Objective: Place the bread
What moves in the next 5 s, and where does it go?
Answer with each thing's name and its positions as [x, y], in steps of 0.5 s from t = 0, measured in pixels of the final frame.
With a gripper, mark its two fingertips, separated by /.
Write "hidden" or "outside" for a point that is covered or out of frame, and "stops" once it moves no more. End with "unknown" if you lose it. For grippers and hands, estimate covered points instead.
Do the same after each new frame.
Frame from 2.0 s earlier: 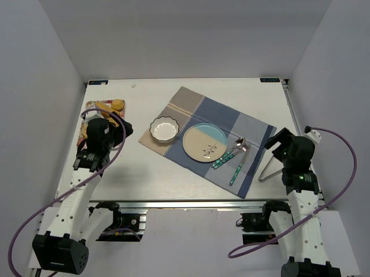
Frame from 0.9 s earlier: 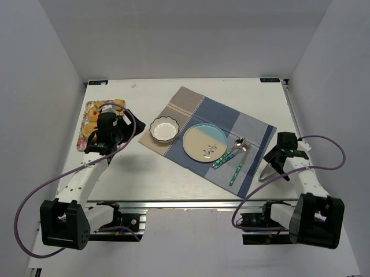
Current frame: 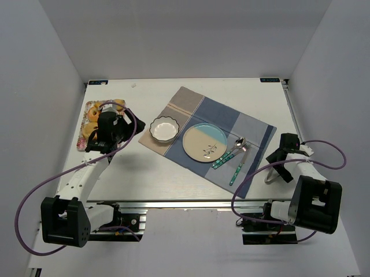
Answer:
metal tongs: [282, 164] [281, 162] [282, 147] [249, 127] [220, 120] [210, 128] [203, 134] [204, 132] [208, 132] [208, 142] [210, 146]
robot's left gripper: [130, 132]/[144, 124] [131, 131]/[145, 124] [145, 130]/[157, 125] [175, 132]/[182, 133] [203, 135]/[205, 138] [208, 135]/[209, 135] [209, 134]/[211, 134] [213, 133]/[213, 133] [215, 134]/[215, 134] [214, 145]/[214, 146] [215, 151]/[216, 151]
robot's right gripper: [273, 164]/[285, 178] [277, 164]/[282, 170] [277, 152]/[280, 155] [254, 132]/[256, 133] [224, 135]/[225, 134] [215, 140]/[216, 140] [207, 145]/[208, 146] [203, 148]/[210, 147] [213, 135]/[225, 130] [209, 132]/[218, 127] [206, 131]/[211, 129]

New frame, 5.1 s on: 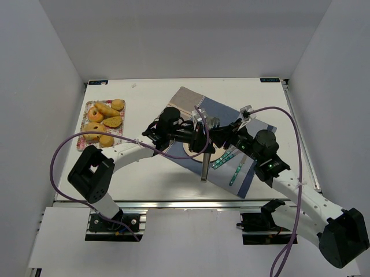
metal tongs: [210, 147] [212, 145] [216, 143] [214, 142] [213, 143] [211, 133] [165, 133] [141, 132] [122, 124] [114, 117] [110, 114]
robot's left gripper: [216, 151]/[216, 151] [214, 150]/[216, 158] [214, 156]/[211, 167] [214, 160]/[211, 168] [213, 161]/[213, 163] [211, 152]/[212, 153] [167, 144]/[170, 144] [136, 144]/[144, 142] [121, 136]/[129, 132] [113, 127]/[124, 121] [109, 127]/[119, 121]
robot's right gripper: [206, 131]/[211, 129] [213, 130]/[213, 130] [218, 129]/[218, 129] [217, 126]/[217, 126] [218, 127]/[218, 127] [223, 125]/[233, 126] [246, 126]/[262, 132] [248, 126]/[265, 133] [249, 125]/[265, 132] [246, 126]/[263, 132] [245, 127]/[262, 133]

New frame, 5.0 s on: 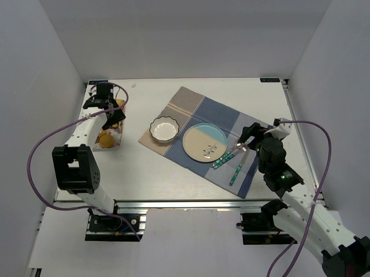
metal tongs: [110, 114] [110, 116] [110, 117] [111, 105] [163, 129] [196, 143] [182, 136] [157, 137] [130, 164] [132, 171] [132, 171]
long bread roll: hidden hidden hidden [111, 83] [173, 118] [208, 139] stops
robot's left gripper: [109, 127]/[120, 121] [108, 128]/[116, 123] [111, 127]/[115, 124] [107, 115]/[111, 112] [186, 145]/[190, 145] [187, 154]/[197, 156] [177, 145]/[188, 147] [148, 146]/[161, 144] [126, 175]/[139, 170] [131, 182]/[147, 175] [133, 156]/[152, 148]

